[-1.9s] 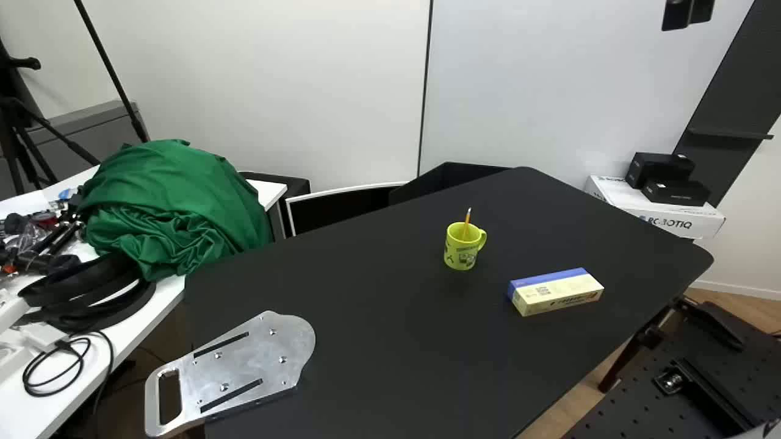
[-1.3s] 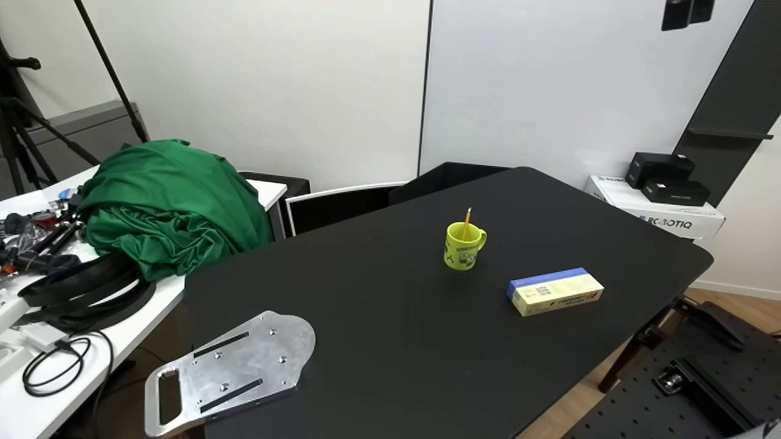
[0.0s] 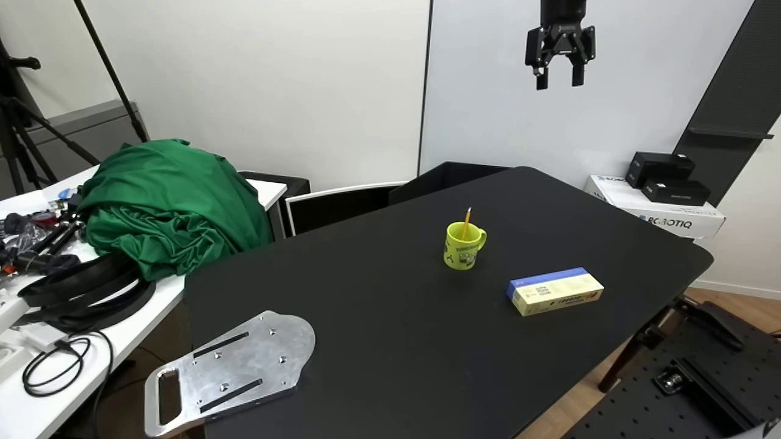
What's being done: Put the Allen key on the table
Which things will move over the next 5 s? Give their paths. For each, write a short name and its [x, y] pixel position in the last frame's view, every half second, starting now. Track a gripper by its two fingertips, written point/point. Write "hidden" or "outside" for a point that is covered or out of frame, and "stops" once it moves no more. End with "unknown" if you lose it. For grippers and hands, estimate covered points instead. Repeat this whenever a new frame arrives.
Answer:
gripper: [575, 86]/[542, 90] [535, 124]/[498, 126] [495, 145]/[460, 142] [485, 176]/[454, 171] [486, 180]/[458, 175] [495, 180]/[465, 174] [494, 180]/[464, 175] [494, 186]/[465, 180] [494, 201]/[465, 196] [489, 211]/[460, 205] [479, 218]/[461, 214]

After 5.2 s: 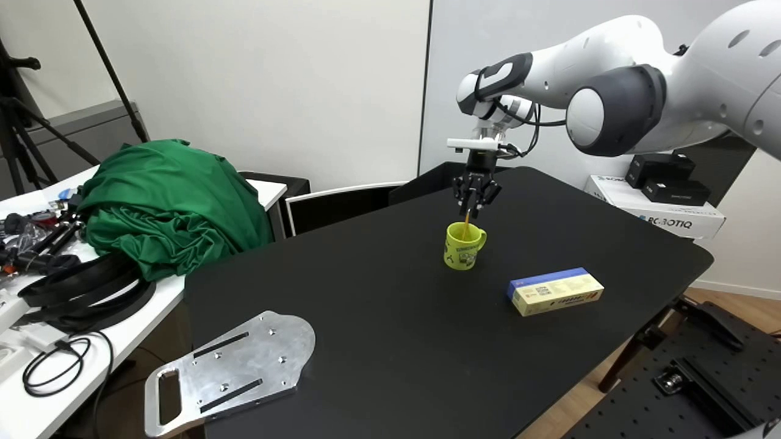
thin orange pencil-like stick: [465, 234] [466, 225] [468, 213] [479, 188] [491, 181] [486, 180] [485, 187] [490, 200] [497, 217] [500, 225] [499, 228]
gripper: [475, 219]/[463, 216] [471, 218]/[468, 217] [475, 195]/[472, 194] [489, 165]/[486, 165] [498, 164]/[496, 163] [489, 170]/[487, 169] [485, 173]/[483, 172] [487, 199]/[485, 198] [493, 222]/[490, 221] [491, 227]/[489, 227] [488, 230]/[486, 230]

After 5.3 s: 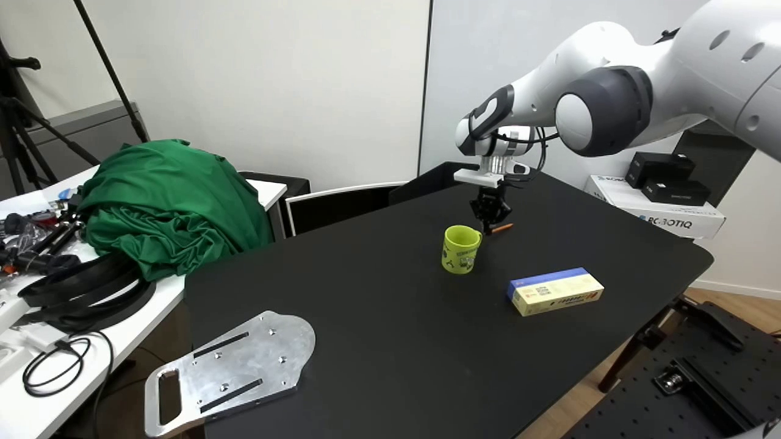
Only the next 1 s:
gripper: [489, 234]/[487, 233] [493, 236]/[485, 234] [485, 198]/[464, 191]

